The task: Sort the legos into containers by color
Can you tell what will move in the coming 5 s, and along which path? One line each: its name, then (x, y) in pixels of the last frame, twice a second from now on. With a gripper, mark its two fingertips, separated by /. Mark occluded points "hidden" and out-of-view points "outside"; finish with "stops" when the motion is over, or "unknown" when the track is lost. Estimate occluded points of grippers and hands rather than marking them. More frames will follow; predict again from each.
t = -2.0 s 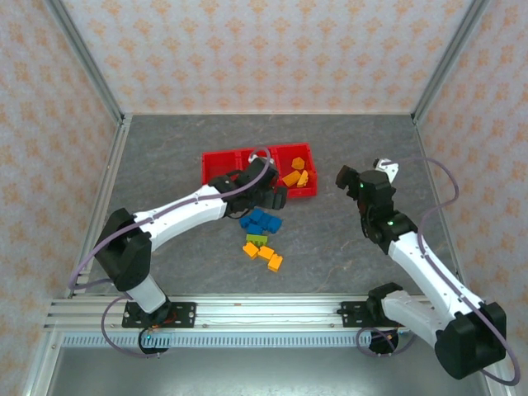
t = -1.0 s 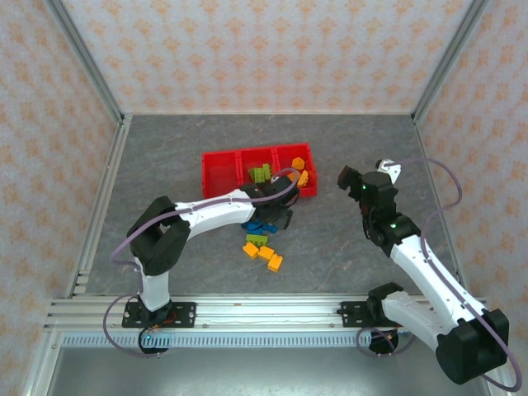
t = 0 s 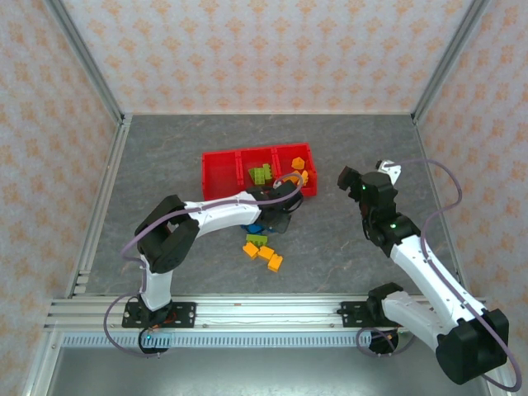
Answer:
blue lego brick: (273, 226) (275, 229) (276, 229) (276, 229) (276, 229) hidden hidden hidden hidden hidden (219, 185)
robot's left gripper: (269, 218)/(281, 223) (275, 220)/(288, 225) (271, 215)/(290, 224) (271, 216)/(287, 223) (273, 219)/(285, 225) (275, 223)/(287, 229) (274, 219)/(282, 223) (232, 168)/(241, 167) (216, 164)/(225, 163) (214, 158)/(229, 156) (211, 160)/(236, 156)

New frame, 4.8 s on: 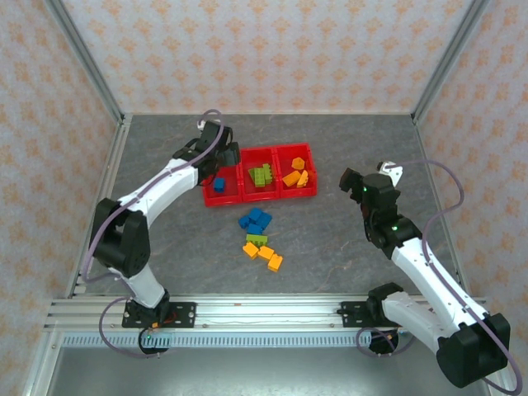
blue lego brick: (256, 215) (256, 215) (256, 215) (256, 215) hidden hidden hidden hidden (229, 167) hidden hidden
robot's left gripper: (210, 154)/(232, 151) (233, 178)/(258, 179) (243, 201)/(263, 207) (245, 207)/(261, 213) (245, 208)/(257, 212) (239, 211)/(251, 215) (241, 207)/(249, 209) (220, 176)/(228, 176) (220, 161)/(229, 160) (216, 162)/(226, 160) (210, 161)/(229, 158)

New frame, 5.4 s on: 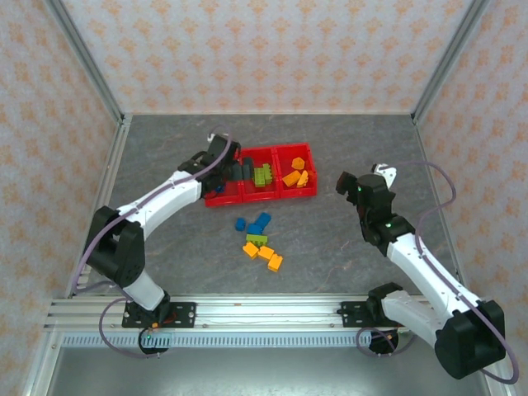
blue lego brick: (263, 220) (263, 220) (263, 220) (263, 221) (264, 223) hidden (223, 177) (225, 181) (227, 190) (227, 190) hidden
robot's left gripper: (216, 167)/(245, 165) (247, 189)/(275, 196) (257, 211)/(276, 220) (262, 214)/(274, 219) (263, 206)/(272, 209) (240, 175)/(251, 176) (219, 162)/(229, 161) (216, 171)/(227, 169) (215, 177)/(232, 174) (209, 184)/(238, 181) (222, 206)/(244, 206)

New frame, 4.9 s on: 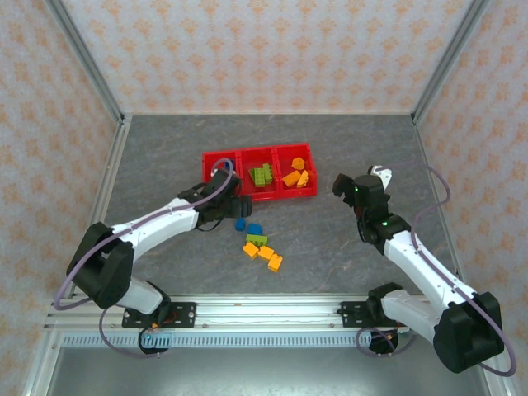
small blue lego brick: (240, 224) (238, 225) (237, 226) (232, 216) (225, 199) (219, 181) (222, 181) (226, 180) (229, 180) hidden (229, 180)
robot's left gripper: (222, 204)/(246, 204) (227, 219)/(245, 220) (232, 217)/(246, 218) (233, 220)/(240, 221) (227, 205)/(234, 205) (213, 168)/(220, 166) (215, 159)/(222, 157) (211, 157)/(229, 151) (208, 167)/(235, 161) (226, 208)/(247, 202) (239, 223)/(259, 219)

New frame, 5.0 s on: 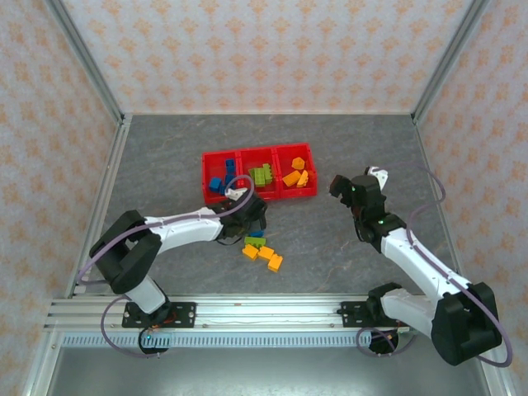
blue lego brick: (255, 231) (256, 232) (257, 231) (259, 231) (258, 232) (256, 229) hidden (219, 172) hidden (216, 167) (216, 167)
robot's left gripper: (240, 223)/(259, 219) (247, 224)/(262, 222) (255, 216)/(271, 215) (250, 218)/(271, 219) (251, 222)/(270, 227) (254, 222)/(265, 226) (218, 176)/(230, 175) (208, 157)/(219, 155) (205, 160)/(221, 157) (203, 152)/(229, 147) (225, 194)/(255, 194)

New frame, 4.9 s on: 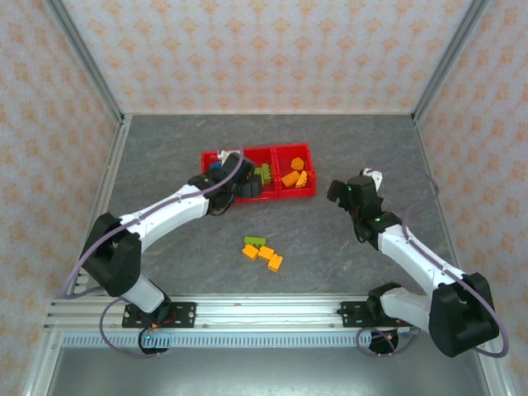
long green lego brick: (255, 242) (255, 242) (255, 242) hidden hidden hidden hidden (258, 171) (258, 175) (256, 180) hidden
robot's left gripper: (224, 183)/(254, 182) (247, 223)/(276, 227) (242, 234)/(269, 237) (239, 238)/(264, 241) (245, 239)/(264, 240) (242, 203)/(261, 203) (244, 160)/(261, 160) (245, 155)/(262, 154) (242, 153)/(269, 149) (238, 153)/(267, 150) (245, 201)/(274, 206)
robot's right gripper: (338, 186)/(366, 196) (329, 190)/(355, 200) stops

